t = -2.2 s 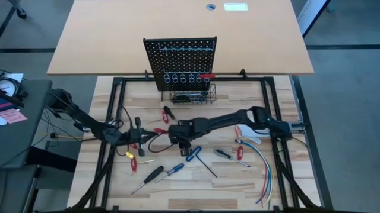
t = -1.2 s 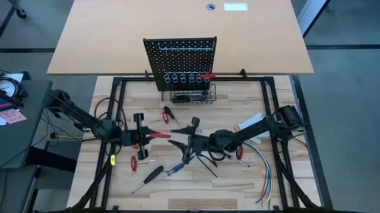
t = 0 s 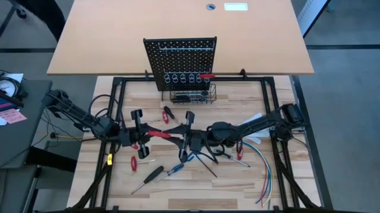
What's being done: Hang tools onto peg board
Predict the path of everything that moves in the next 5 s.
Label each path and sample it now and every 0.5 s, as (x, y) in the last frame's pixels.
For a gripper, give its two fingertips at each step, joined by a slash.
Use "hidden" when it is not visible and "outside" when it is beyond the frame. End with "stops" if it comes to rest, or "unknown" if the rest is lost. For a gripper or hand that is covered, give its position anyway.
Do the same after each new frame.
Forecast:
red T-handle hex key: (159, 135) (159, 132) (161, 130) (166, 128) (174, 117) (195, 77) (193, 69) stops
robot's left gripper: (162, 131)/(162, 131) (163, 129)/(163, 129) (166, 125)/(166, 125) (167, 126)/(167, 126) (162, 111)/(165, 116) (160, 107)/(164, 114) (160, 108)/(164, 115) (159, 110)/(162, 117) stops
robot's right gripper: (163, 138)/(164, 133) (164, 136)/(165, 133) (164, 135)/(166, 128) (165, 130)/(167, 124) (174, 113)/(176, 111) (194, 76)/(195, 74) (192, 69)/(194, 67) (195, 69)/(197, 67) (196, 65)/(198, 64) (198, 67)/(199, 66) (198, 69)/(200, 68)

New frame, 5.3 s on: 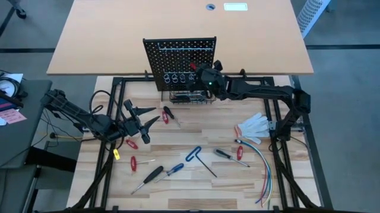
red T-handle hex key: (195, 68) (194, 69) (196, 72) (198, 75) stops
robot's right gripper: (194, 70)/(196, 68) (193, 70)/(195, 68) (196, 74)/(199, 72) (194, 79)/(201, 72) (202, 119)/(205, 110) (228, 151)/(232, 144) (244, 157)/(250, 154) (222, 138)/(226, 137) (213, 135)/(215, 132) (225, 146)/(228, 143) (220, 144)/(224, 140)

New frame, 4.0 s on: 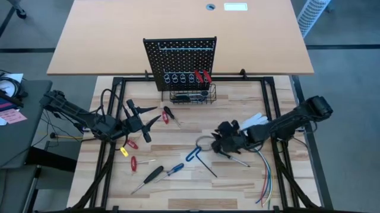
red T-handle hex key: hidden hidden hidden (203, 129) (184, 104) (178, 92) (172, 98) (166, 104) (159, 112) (160, 119) (170, 120)
blue T-handle hex key: (199, 159) (199, 159) (199, 159) (197, 156) (194, 151) stops
robot's left gripper: (158, 107)/(161, 115) (158, 108)/(161, 115) (158, 107)/(161, 114) (165, 114)/(166, 122) (172, 107)/(174, 114) (168, 98)/(172, 105) (170, 99)/(174, 106) (171, 101)/(172, 103) (165, 108)/(165, 108) (167, 124)/(167, 124) (175, 125)/(175, 125)
robot's right gripper: (213, 135)/(215, 132) (225, 146)/(228, 143) (220, 144)/(224, 140) (208, 128)/(209, 127) (189, 97)/(190, 96) (188, 89)/(189, 87) (177, 97)/(178, 95) (171, 102)/(172, 100) (173, 112)/(174, 107) (173, 127)/(173, 115) (180, 123)/(179, 115)

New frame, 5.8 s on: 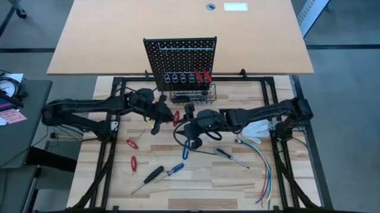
red T-handle hex key: (175, 118) (175, 108) (175, 107) (176, 108) (176, 109) (177, 109) (178, 110) (179, 111) (181, 111) (180, 114) (178, 115)
robot's left gripper: (176, 121)/(176, 121) (176, 109)/(176, 109) (174, 105)/(174, 105) (174, 106)/(174, 106) (171, 106)/(172, 110) (171, 111)/(171, 115) (172, 118)/(172, 122) (174, 114)/(174, 121) (170, 105)/(171, 116) (176, 108)/(176, 119) (178, 110)/(178, 117)
robot's right gripper: (176, 132)/(174, 124) (178, 113)/(181, 105) (175, 111)/(177, 105) (173, 110)/(174, 107) (176, 112)/(176, 110) (179, 114)/(179, 112) (180, 114)/(180, 112) (180, 114)/(180, 112) (181, 115)/(182, 113) (180, 117)/(180, 115) (179, 118)/(180, 116)

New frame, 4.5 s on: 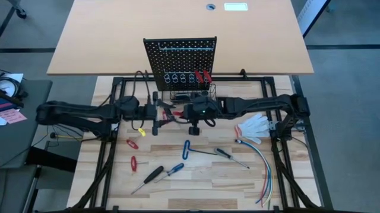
red T-handle hex key: (180, 114) (178, 115) (173, 114) (163, 111) (153, 111) (157, 114) (160, 117) (160, 117) (176, 88) (188, 70) (190, 70)
robot's left gripper: (176, 108)/(176, 119) (178, 110)/(178, 117) (179, 113)/(179, 115) (161, 107)/(161, 109) (153, 110)/(153, 112) (160, 113)/(160, 115) (160, 116)/(160, 118) (161, 116)/(161, 118) (154, 94)/(156, 103) stops
robot's right gripper: (180, 117)/(180, 115) (179, 118)/(180, 116) (179, 118)/(179, 116) (175, 112)/(175, 105) (172, 116)/(172, 107) (172, 120)/(171, 107) (163, 124)/(163, 113) (163, 119)/(163, 117) (185, 85)/(186, 83) (191, 71)/(192, 69) (191, 73)/(192, 72)

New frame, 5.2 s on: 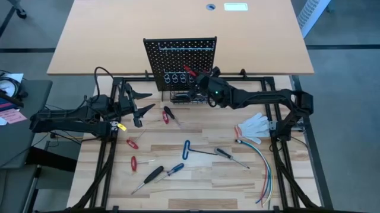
red T-handle hex key: (164, 118) (164, 118) (164, 118) (164, 118) (164, 118) (166, 118) (163, 125) (163, 136) (162, 147) (165, 146) (175, 122)
robot's left gripper: (153, 95)/(155, 104) (153, 95)/(155, 104) (158, 109)/(159, 117) (161, 115)/(163, 121) (159, 117)/(160, 121) (162, 119)/(163, 122) (162, 125)/(162, 125) (162, 142)/(162, 142) (161, 148)/(161, 148) (162, 147)/(162, 147) (159, 136)/(158, 141)
robot's right gripper: (192, 74)/(194, 72) (190, 80)/(196, 73) (183, 137)/(182, 128) (178, 159)/(177, 151) (177, 156)/(176, 149) (177, 156)/(176, 148) (184, 150)/(184, 142) (176, 149)/(175, 139) (166, 150)/(165, 139) (165, 149)/(164, 146) (178, 125)/(179, 123)

